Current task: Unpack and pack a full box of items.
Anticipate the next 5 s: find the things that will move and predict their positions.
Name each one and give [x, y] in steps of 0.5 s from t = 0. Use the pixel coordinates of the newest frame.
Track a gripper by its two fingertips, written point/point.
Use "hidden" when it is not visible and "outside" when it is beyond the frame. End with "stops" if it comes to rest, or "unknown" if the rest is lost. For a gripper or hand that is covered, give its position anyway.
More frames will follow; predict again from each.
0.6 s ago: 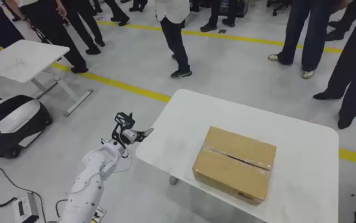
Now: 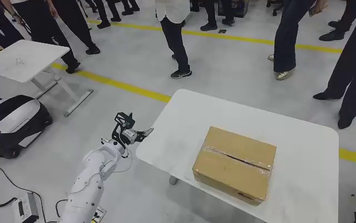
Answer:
brown cardboard box: [234, 166] [234, 165] [233, 165] [233, 165] [232, 165] [232, 164] [231, 164] [231, 164] [231, 164] [224, 161] [221, 160]
clear packing tape strip: [236, 159] [236, 159] [235, 159] [235, 159] [235, 159] [234, 158] [234, 158] [233, 158] [233, 158] [226, 155] [224, 154]
robot's right gripper: [349, 195]/outside outside outside outside outside outside outside [313, 187]/[313, 187] [269, 185]/[269, 185] [254, 181]/[254, 181] [277, 180]/[278, 180]

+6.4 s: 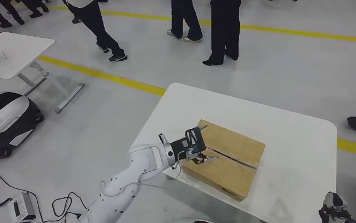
clear packing tape strip: [224, 154] [224, 154] [224, 154] [224, 154] [224, 154] [224, 154] [224, 154] [224, 154] [219, 152] [205, 147] [192, 141]
robot's left gripper: [206, 122]/[219, 161] [227, 134]/[235, 174] [250, 144]/[255, 187] [268, 153]/[268, 194] [267, 153]/[268, 194] [262, 154]/[261, 189] [262, 159]/[260, 180] [264, 168]/[264, 169] [258, 153]/[258, 154] [216, 132]/[217, 132] [179, 123]/[179, 123]
robot's right gripper: [329, 191]/[329, 191] [332, 193]/[333, 193] [330, 191]/[331, 191] [339, 193]/[339, 193] [355, 197]/outside outside outside [353, 194]/[354, 194] [341, 190]/[342, 190] [324, 184]/[324, 184] [314, 181]/[314, 181]

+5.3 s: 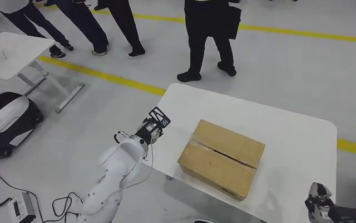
brown cardboard box: [221, 160] [221, 160] [221, 160] [221, 160] [221, 160] [221, 160] [221, 160] [223, 157] [226, 158] [233, 170] [236, 171]
clear packing tape strip: [184, 138] [173, 132] [162, 126] [168, 130] [178, 137] stops
robot's left gripper: [162, 117]/[163, 117] [140, 113]/[140, 113] [131, 108]/[132, 108] [115, 99]/[136, 113] [137, 103]/[161, 128] [225, 122]/[229, 159] [233, 131]/[231, 164] [228, 127]/[226, 156] [235, 138]/[235, 138] [247, 152]/[247, 152] [257, 119]/[252, 146]
robot's right gripper: [313, 182]/[313, 182] [314, 183]/[315, 183] [315, 183]/[315, 183] [315, 184]/[316, 184] [318, 182]/[319, 182] [331, 184]/[332, 184] [338, 188]/[339, 189] [338, 189]/[338, 189] [339, 191]/[340, 191] stops

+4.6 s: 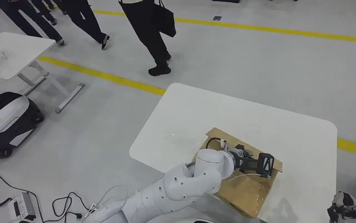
brown cardboard box: [235, 173] [237, 170] [240, 164] [240, 164] [240, 164] [240, 164] [240, 164] [240, 164] [240, 164] [240, 164] [238, 166]
robot's left gripper: [248, 153]/[248, 154] [258, 107]/[253, 140] [249, 99]/[250, 131] [253, 100]/[255, 132] [261, 120]/[261, 159] [249, 144]/[252, 186] [242, 149]/[244, 190] [239, 152]/[245, 189] [239, 159]/[243, 194] [238, 162]/[240, 194] [238, 173]/[238, 178]
robot's right gripper: [339, 190]/[339, 190] [343, 192]/[344, 192] [350, 194]/[351, 194] [347, 193]/[348, 193] [339, 189]/[339, 189] [321, 187]/[321, 187] [316, 191]/[317, 191] [321, 193]/[321, 193] [326, 193]/[326, 193] [324, 193]/[325, 193] [318, 190]/[318, 190]

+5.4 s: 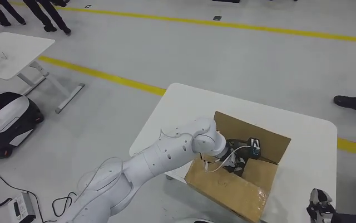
brown cardboard box: [236, 168] [236, 168] [236, 168] [236, 168] [236, 168] [236, 168] [236, 168] [236, 168] [236, 168] [242, 160] [246, 154]
robot's left gripper: [241, 170]/[241, 170] [242, 137]/[248, 168] [225, 130]/[239, 167] stops
robot's right gripper: [313, 188]/[313, 188] [284, 201]/[308, 193] [278, 209]/[312, 193] [263, 211]/[280, 188] [268, 196]/[276, 183] [265, 198]/[272, 186] [261, 198]/[268, 187] [258, 201]/[265, 189] [254, 193]/[258, 188] [267, 172]/[267, 172] [268, 169]/[269, 168]

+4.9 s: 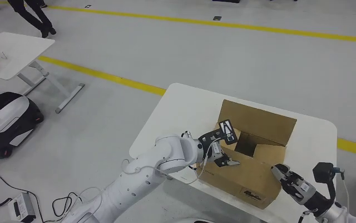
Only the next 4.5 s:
brown cardboard box: [246, 154] [244, 153] [244, 155] [244, 155] [243, 157] [241, 160] [239, 164] stops
robot's left gripper: [225, 130]/[239, 167] [224, 126]/[240, 163] [210, 122]/[228, 152] [220, 147]/[220, 147] [220, 156]/[220, 156] [219, 165]/[221, 173] [217, 182]/[217, 184] [216, 182]/[216, 183] [222, 148]/[230, 185] [231, 137]/[242, 173]
robot's right gripper: [271, 167]/[271, 167] [265, 174]/[265, 174] [260, 183]/[260, 183] [258, 186]/[261, 183] [259, 200]/[291, 173] [292, 182]/[310, 172] [288, 176]/[290, 175] [280, 177]/[282, 176] [285, 179]/[291, 176] [306, 180]/[311, 178]

